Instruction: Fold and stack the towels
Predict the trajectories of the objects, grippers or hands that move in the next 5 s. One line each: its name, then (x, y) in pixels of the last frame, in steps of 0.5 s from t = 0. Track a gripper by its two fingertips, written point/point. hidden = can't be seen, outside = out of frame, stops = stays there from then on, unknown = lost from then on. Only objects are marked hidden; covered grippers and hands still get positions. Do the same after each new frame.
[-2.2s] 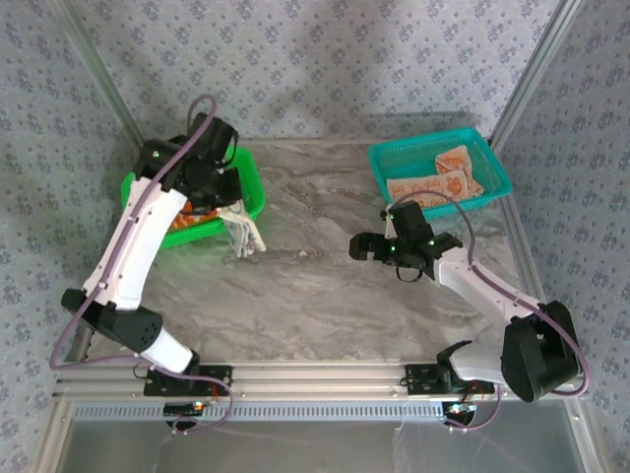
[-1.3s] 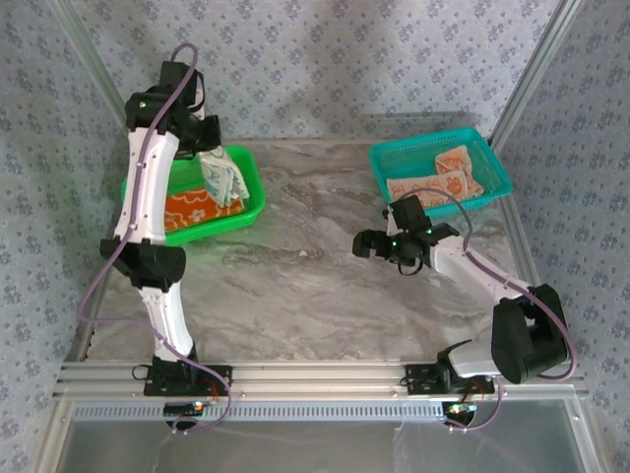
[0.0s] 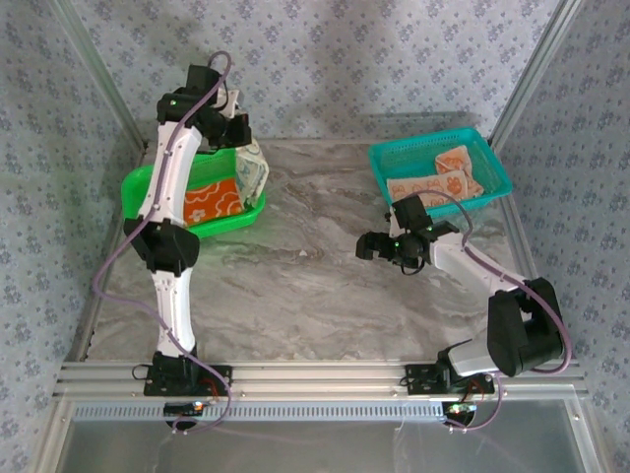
cream towel with blue bunny print: (250, 169) (248, 166) (246, 164) (246, 168) (235, 171) (222, 175) (213, 182) (207, 189) (206, 195) (204, 200) (201, 203)
robot's left gripper: (248, 141)/(248, 141) (237, 146)/(237, 146) (230, 145)/(230, 145) (242, 141)/(242, 141) (227, 156)/(227, 156) (198, 173)/(198, 173) (176, 184)/(176, 184) (172, 180)/(172, 180) (173, 203)/(173, 203) (168, 206)/(169, 206) (147, 205)/(181, 196)
robot's right gripper: (361, 252)/(392, 259) (361, 254)/(392, 260) (355, 254)/(386, 259) (354, 254)/(385, 259) (352, 256)/(383, 261) (345, 253)/(376, 257) (342, 252)/(372, 255) (341, 252)/(372, 256) (341, 253)/(372, 257) (341, 253)/(372, 257) (339, 247)/(370, 251)

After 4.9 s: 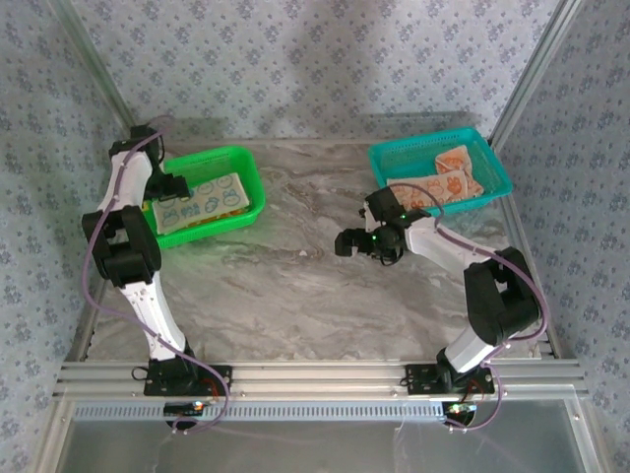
orange towel with bunny print: (440, 182) (440, 182) (440, 182) (440, 182) (440, 182) (436, 136) (358, 202) (319, 230) (319, 230) (319, 230) (313, 222)
robot's left gripper: (149, 208)/(181, 200) (175, 181)/(210, 170) (227, 207)/(261, 198) (228, 213)/(263, 205) (218, 211)/(255, 202) (217, 210)/(254, 201) (211, 211)/(247, 203) (240, 260)/(266, 253) (281, 270)/(294, 266) (293, 267)/(295, 265) (275, 219)/(275, 219)
robot's right gripper: (340, 251)/(371, 255) (360, 201)/(392, 208) (427, 167)/(455, 180) (442, 169)/(462, 181) (455, 178)/(455, 179) (445, 104)/(445, 104) (348, 159)/(349, 159) (302, 209)/(319, 209) (339, 216)/(359, 217) (354, 234)/(374, 235) (346, 247)/(366, 247)

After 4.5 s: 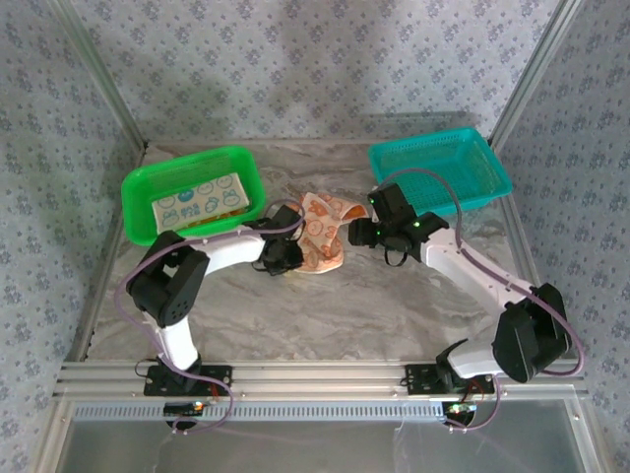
orange towel with bunny print: (319, 230) (313, 222) (307, 214) (307, 218) (304, 229) (296, 250) (306, 249) (316, 247) stops
robot's left gripper: (292, 267)/(296, 265) (275, 221)/(275, 221) (276, 185)/(276, 185) (274, 174)/(274, 174) (275, 246)/(288, 242) (237, 247)/(252, 239) (229, 254)/(239, 249) (259, 267)/(266, 265) (269, 271)/(278, 270) (269, 267)/(281, 266) (273, 266)/(275, 266)
robot's right gripper: (354, 233)/(374, 234) (347, 247)/(367, 247) (333, 256)/(352, 255) (339, 249)/(359, 249) (341, 240)/(361, 241) (310, 270)/(325, 269) (291, 290)/(295, 289) (339, 279)/(347, 278) (336, 284)/(346, 283) (338, 287)/(349, 287) (346, 293)/(359, 296)

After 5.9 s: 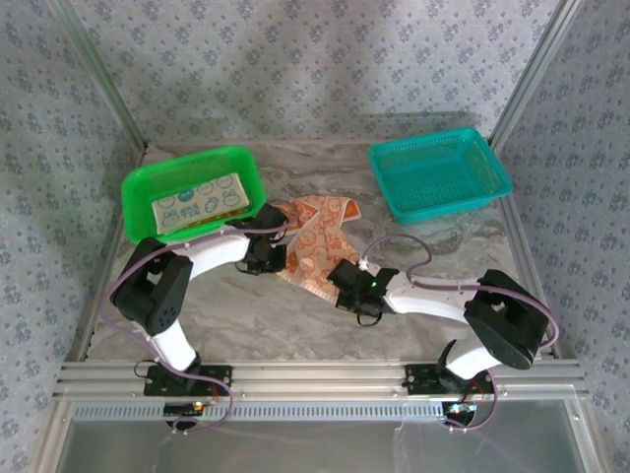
orange towel with bunny print: (318, 246) (317, 218) (315, 190) (314, 165) (331, 199) (333, 218) (330, 229) (328, 240) (330, 245) stops
robot's left gripper: (276, 267)/(276, 267) (273, 242)/(273, 242) (266, 144)/(266, 144) (267, 94)/(267, 94) (265, 126)/(265, 126) (267, 142)/(267, 142) (282, 160)/(282, 160) (278, 206)/(278, 206) (282, 237)/(282, 237) (278, 251)/(278, 251) (283, 256)/(283, 256)
robot's right gripper: (351, 301)/(352, 301) (357, 268)/(357, 268) (361, 150)/(362, 150) (368, 98)/(368, 98) (400, 127)/(400, 127) (387, 141)/(387, 141) (364, 155)/(364, 155) (373, 195)/(374, 195) (379, 230)/(379, 230) (375, 252)/(375, 252) (378, 253)/(378, 253)

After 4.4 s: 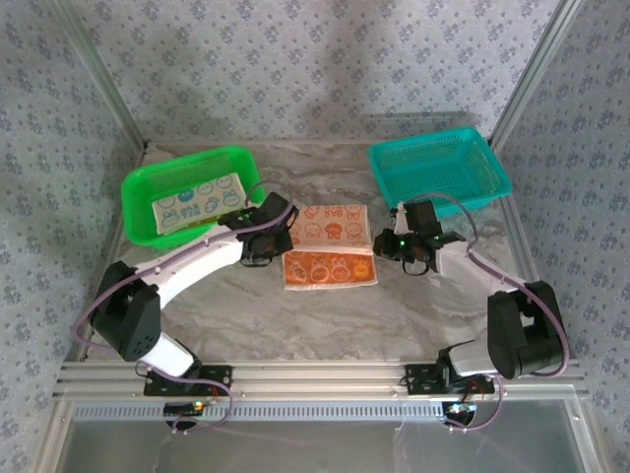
orange towel with bunny print: (330, 246) (330, 247) (329, 249) (328, 250) (329, 253) (331, 258) (332, 259) (332, 259) (328, 264) (319, 278) (319, 278)
robot's left gripper: (277, 245)/(277, 245) (281, 256)/(281, 256) (283, 266)/(283, 266) (286, 274)/(286, 274) (285, 276)/(285, 276) (286, 278)/(286, 278) (281, 294)/(299, 290) (285, 279)/(293, 278) (295, 290)/(295, 290) (272, 306)/(276, 306) (277, 243)/(277, 243)
robot's right gripper: (375, 247)/(375, 247) (377, 253)/(378, 253) (378, 263)/(379, 263) (377, 268)/(378, 268) (380, 268)/(380, 268) (382, 275)/(382, 275) (376, 284)/(385, 286) (370, 280)/(379, 281) (361, 287)/(367, 287) (356, 304)/(364, 304) (346, 253)/(348, 253)

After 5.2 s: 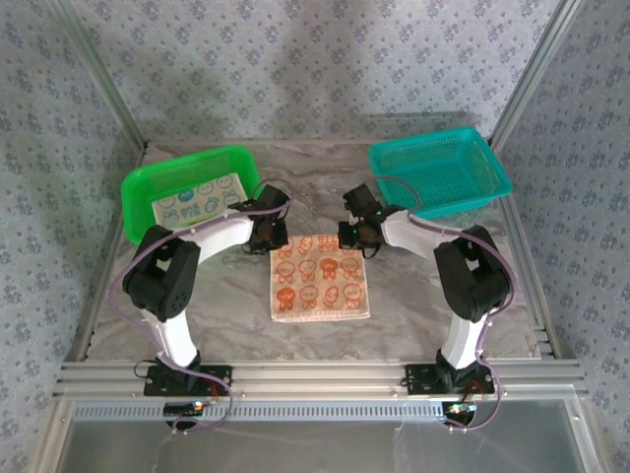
robot's left gripper: (275, 244)/(275, 244) (272, 241)/(272, 241) (270, 241)/(270, 241) (269, 232)/(275, 231) (267, 240)/(275, 239) (266, 239)/(275, 238) (272, 236)/(272, 236) (267, 229)/(267, 229) (267, 250)/(267, 250) (265, 276)/(276, 277) (254, 280)/(275, 276)
robot's right gripper: (345, 242)/(346, 242) (352, 233)/(354, 233) (358, 230)/(362, 230) (354, 225)/(363, 226) (354, 233)/(363, 233) (355, 234)/(363, 234) (358, 232)/(358, 232) (360, 228)/(360, 228) (359, 253)/(359, 253) (362, 278)/(371, 276) (359, 274)/(374, 274)

